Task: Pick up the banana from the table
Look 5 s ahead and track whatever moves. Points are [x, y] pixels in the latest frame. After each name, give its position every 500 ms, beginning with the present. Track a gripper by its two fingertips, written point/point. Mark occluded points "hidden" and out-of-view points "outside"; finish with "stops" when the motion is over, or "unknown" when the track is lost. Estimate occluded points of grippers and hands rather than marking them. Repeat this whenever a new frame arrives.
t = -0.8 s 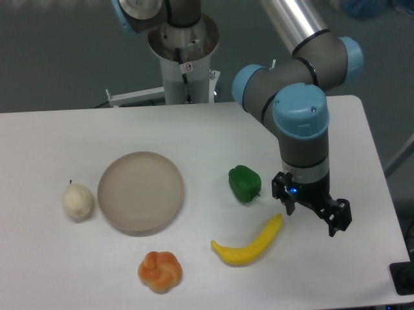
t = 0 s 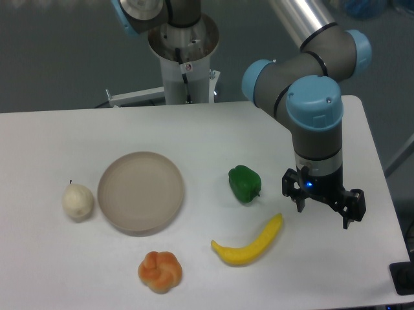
yellow banana: [251, 246] [251, 246] [251, 246] [251, 246] [251, 246] [251, 246] [251, 246] [251, 247] [255, 247] [282, 235] [306, 223]
gripper: [344, 225]/[303, 210] [355, 219]/[310, 216] [349, 232]/[306, 229] [320, 239]/[285, 221] [279, 242]/[249, 221] [278, 250]/[249, 228] [278, 252]/[249, 231] [275, 250]/[254, 235] [270, 246]/[263, 241] [310, 235]/[301, 231] [333, 213]/[323, 208]

